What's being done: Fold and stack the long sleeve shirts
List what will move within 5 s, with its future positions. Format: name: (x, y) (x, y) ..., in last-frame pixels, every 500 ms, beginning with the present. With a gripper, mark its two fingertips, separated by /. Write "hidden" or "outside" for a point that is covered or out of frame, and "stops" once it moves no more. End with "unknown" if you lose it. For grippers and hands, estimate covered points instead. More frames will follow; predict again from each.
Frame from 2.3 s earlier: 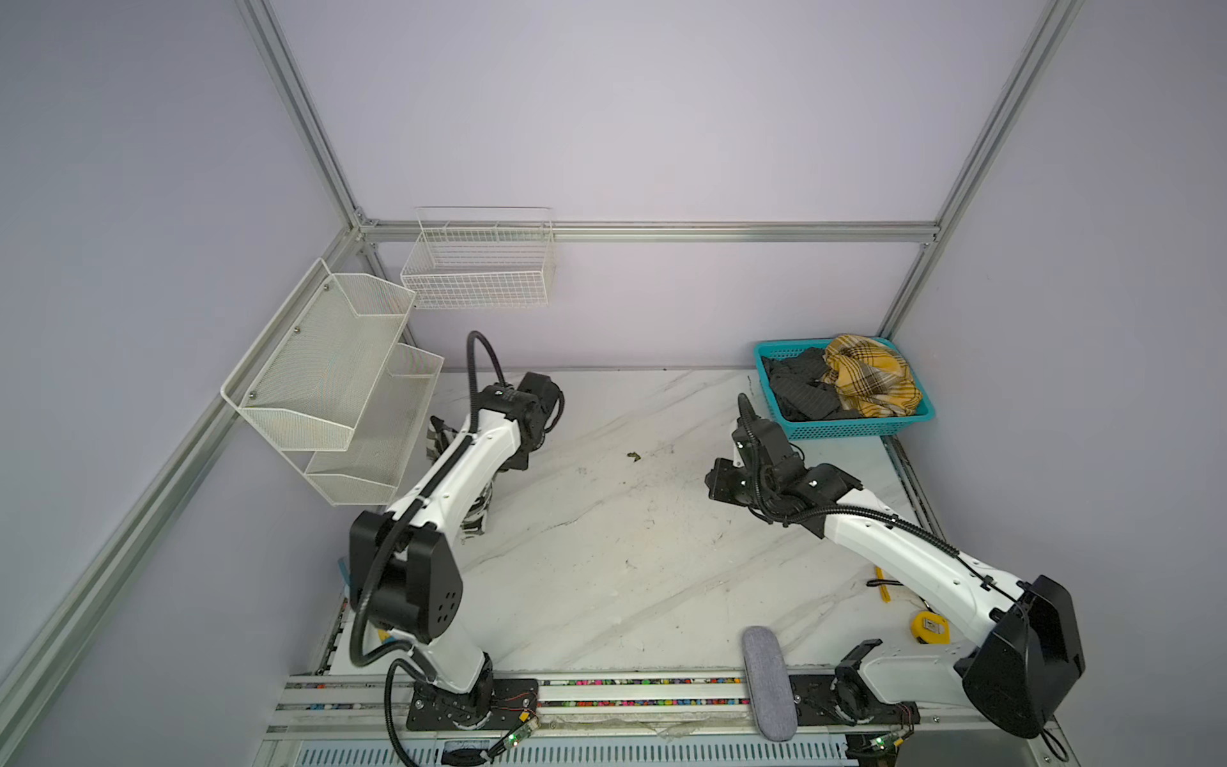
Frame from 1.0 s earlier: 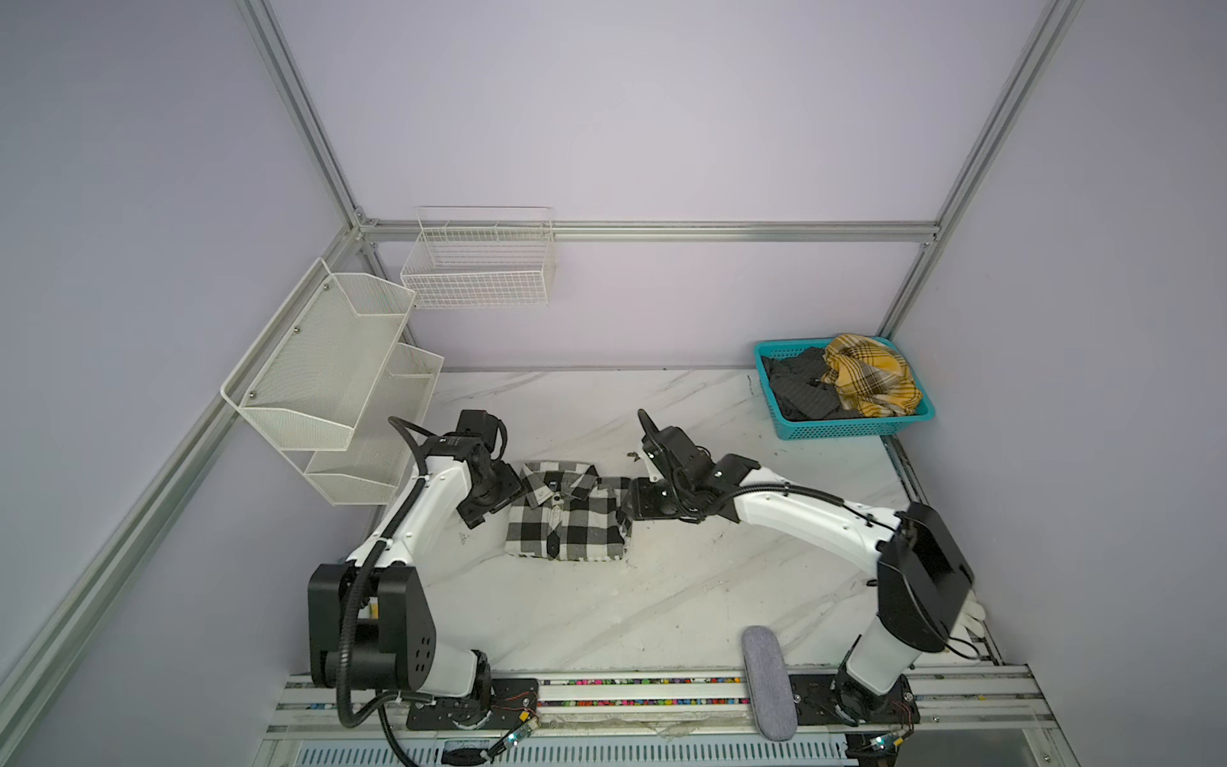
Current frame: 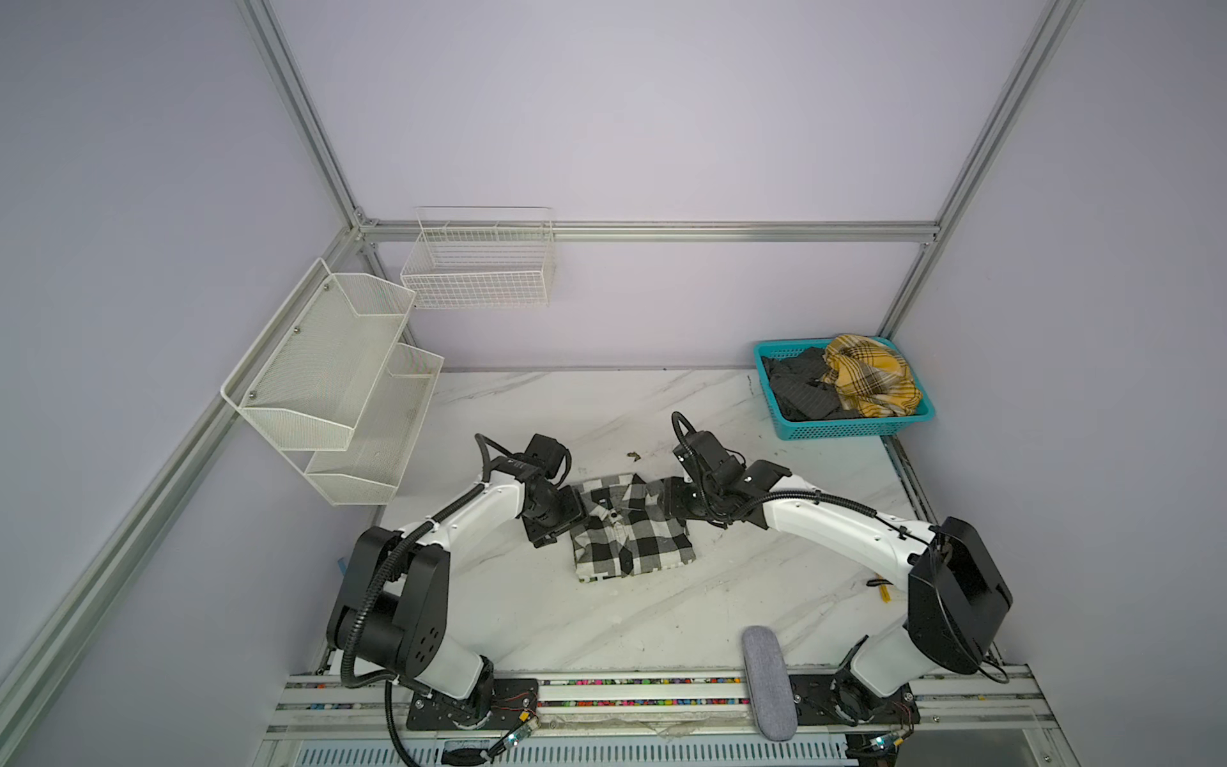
black and white checkered shirt: (629, 525) (629, 525) (633, 525) (644, 527) (646, 527) stops
robot's left gripper: (559, 538)/(587, 521) (563, 501)/(576, 493) (587, 493)/(587, 493) (603, 491)/(603, 491) (598, 480)/(602, 478) (612, 518)/(612, 518) (616, 530)/(618, 529) (612, 524)/(620, 519) (616, 526)/(622, 523) (608, 514)/(626, 505) (632, 523)/(638, 521)
robot's right gripper: (658, 503)/(679, 504) (631, 492)/(649, 490) (651, 490)/(651, 489) (679, 502)/(680, 502) (668, 488)/(686, 488) (663, 544)/(677, 544) (687, 541)/(706, 543) (696, 539)/(708, 540) (714, 548)/(715, 548) (704, 516)/(716, 517) (670, 505)/(677, 506)

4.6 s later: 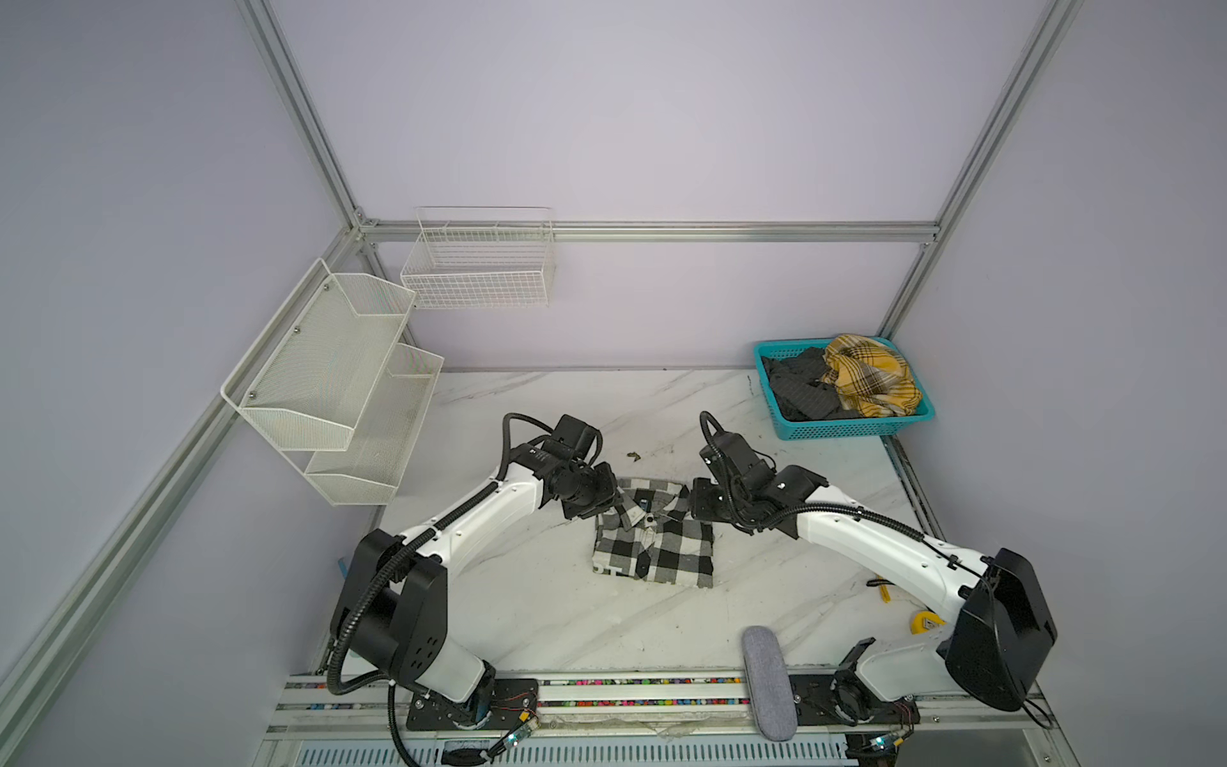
robot's left gripper: (611, 507)/(623, 500) (636, 525)/(642, 522) (639, 558)/(644, 555) (622, 541)/(629, 537) (611, 556)/(615, 553) (613, 550)/(617, 547) (620, 564)/(620, 564) (600, 550)/(610, 545) (548, 503)/(569, 486) (557, 522)/(579, 502) (561, 543)/(586, 521)
robot's right gripper: (689, 502)/(703, 503) (675, 520)/(681, 521) (676, 523)/(682, 524) (665, 550)/(673, 550) (668, 565)/(676, 566) (675, 542)/(684, 543) (698, 566)/(705, 567) (692, 528)/(699, 529) (697, 496)/(709, 499) (686, 516)/(695, 517) (691, 524)/(700, 525)

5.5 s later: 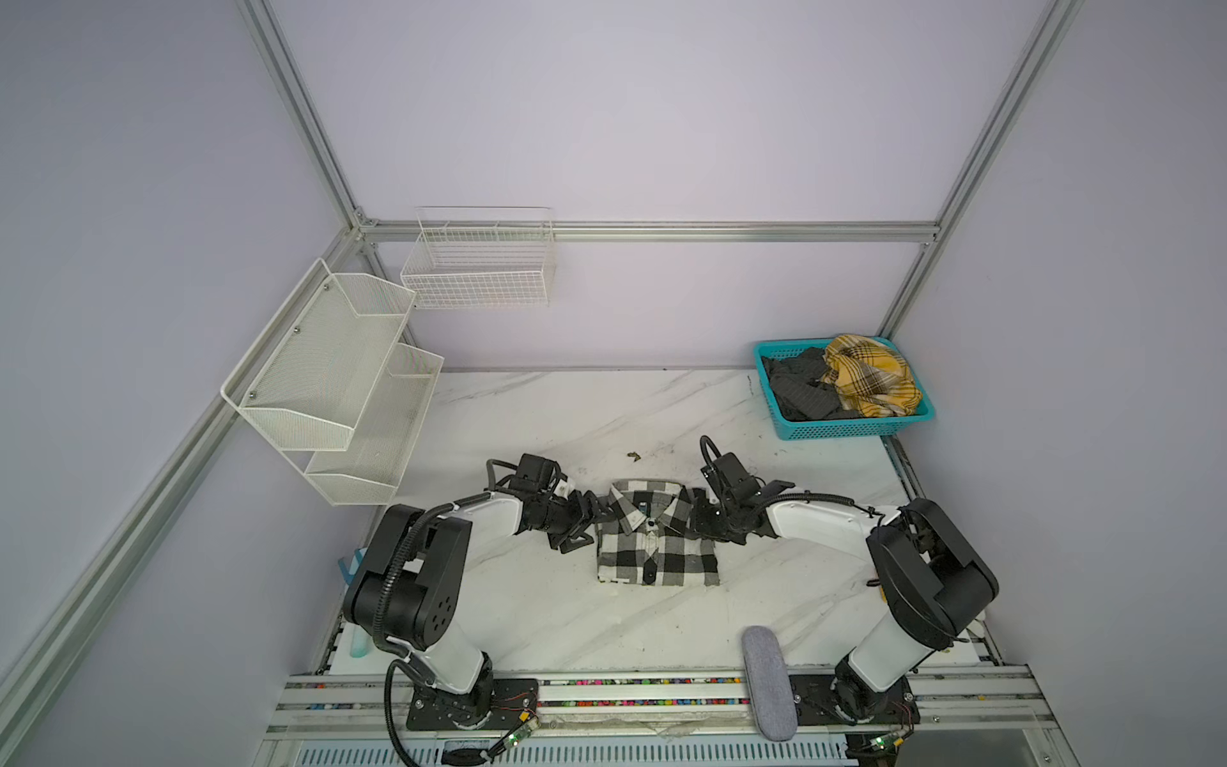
black and white checkered shirt: (656, 533) (658, 533) (658, 533) (659, 533) (647, 530) (621, 522) (576, 493) (539, 452) (510, 427) (500, 422) (500, 422)
robot's left gripper: (594, 540)/(614, 519) (606, 536)/(617, 523) (610, 535)/(617, 528) (613, 536)/(614, 535) (605, 526)/(605, 526) (578, 515)/(578, 515) (538, 492)/(539, 492) (498, 436)/(499, 436) (460, 408)/(470, 406) (467, 399)/(487, 395) (534, 414)/(542, 412)
robot's right gripper: (692, 526)/(700, 528) (691, 526)/(699, 527) (690, 526)/(698, 528) (692, 508)/(700, 510) (710, 479)/(718, 482) (715, 489)/(724, 492) (710, 499)/(719, 502) (699, 503)/(707, 505) (694, 515)/(702, 518) (695, 511)/(702, 513) (697, 500)/(704, 502)

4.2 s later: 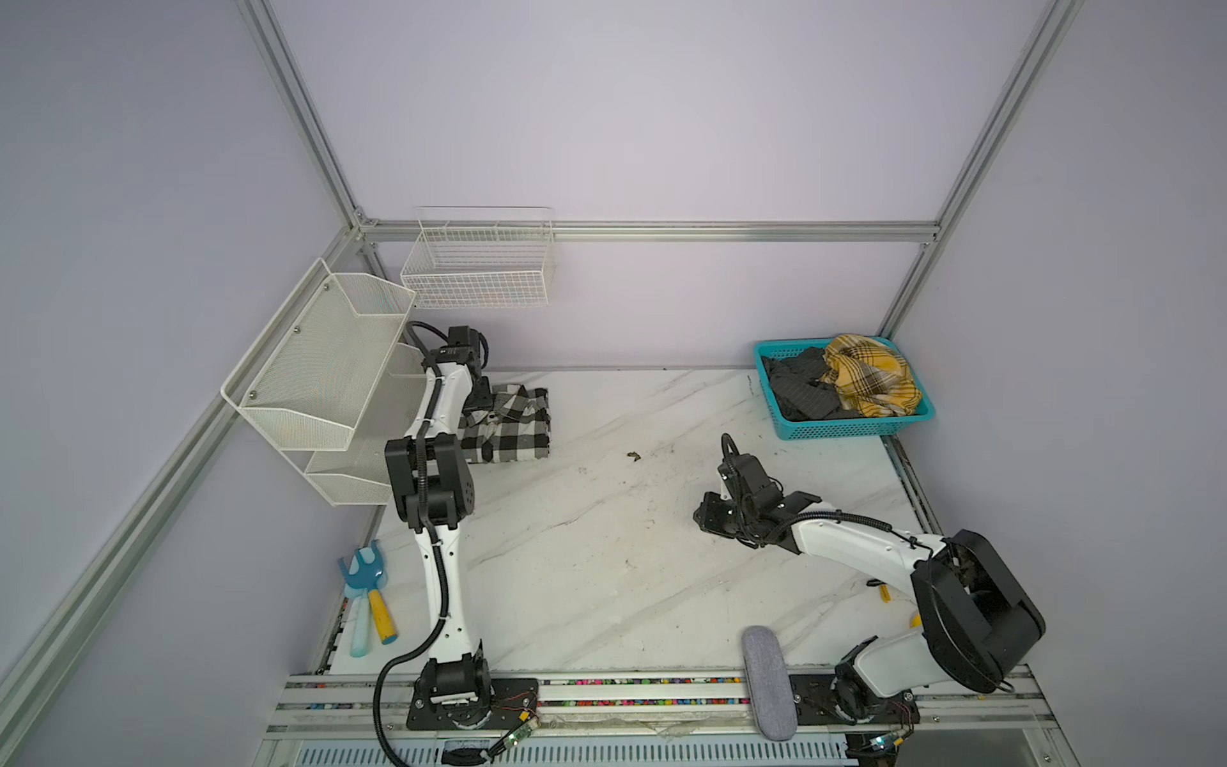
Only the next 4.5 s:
robot's left gripper: (452, 407)/(478, 404) (503, 395)/(517, 392) (535, 427)/(541, 424) (533, 442)/(542, 438) (530, 400)/(554, 388) (480, 458)/(527, 450) (464, 489)/(511, 482) (460, 476)/(505, 469) stops
robot's right gripper: (694, 516)/(701, 518) (695, 506)/(701, 508) (698, 500)/(705, 502) (703, 501)/(709, 503) (712, 449)/(721, 452) (766, 424)/(797, 435) (811, 452)/(846, 470) (797, 448)/(830, 457) (787, 441)/(831, 449) (787, 440)/(831, 449)

